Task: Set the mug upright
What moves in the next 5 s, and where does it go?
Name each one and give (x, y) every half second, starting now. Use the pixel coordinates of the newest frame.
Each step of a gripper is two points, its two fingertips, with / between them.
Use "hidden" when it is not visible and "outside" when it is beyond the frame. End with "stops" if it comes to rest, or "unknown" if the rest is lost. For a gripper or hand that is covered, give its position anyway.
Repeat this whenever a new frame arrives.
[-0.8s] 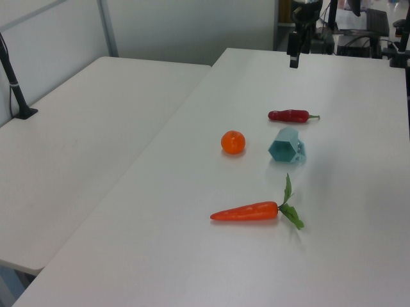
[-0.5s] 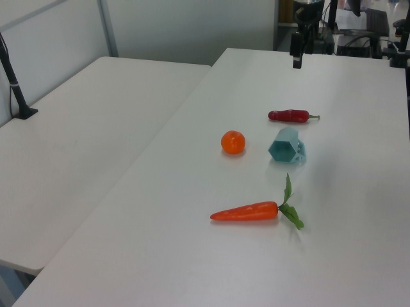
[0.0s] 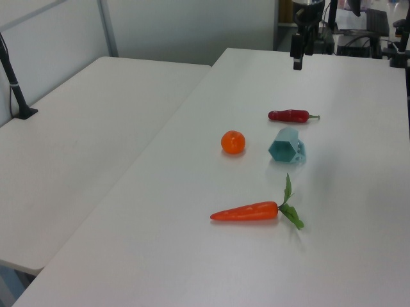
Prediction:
teal hexagonal mug: (286, 146) (286, 146) (286, 146) (286, 146) (288, 145) (292, 139) (295, 131) (289, 130) (277, 146) (276, 150) (276, 150)
robot gripper: (297, 68)/(301, 57) (298, 94)/(301, 80) (295, 119)/(297, 104) (290, 141)/(292, 124) (286, 150)/(289, 134) (289, 141)/(291, 132) (291, 130)/(292, 125) (285, 123)/(286, 118) (276, 136)/(277, 130) (275, 142)/(278, 129) (273, 123)/(276, 109)

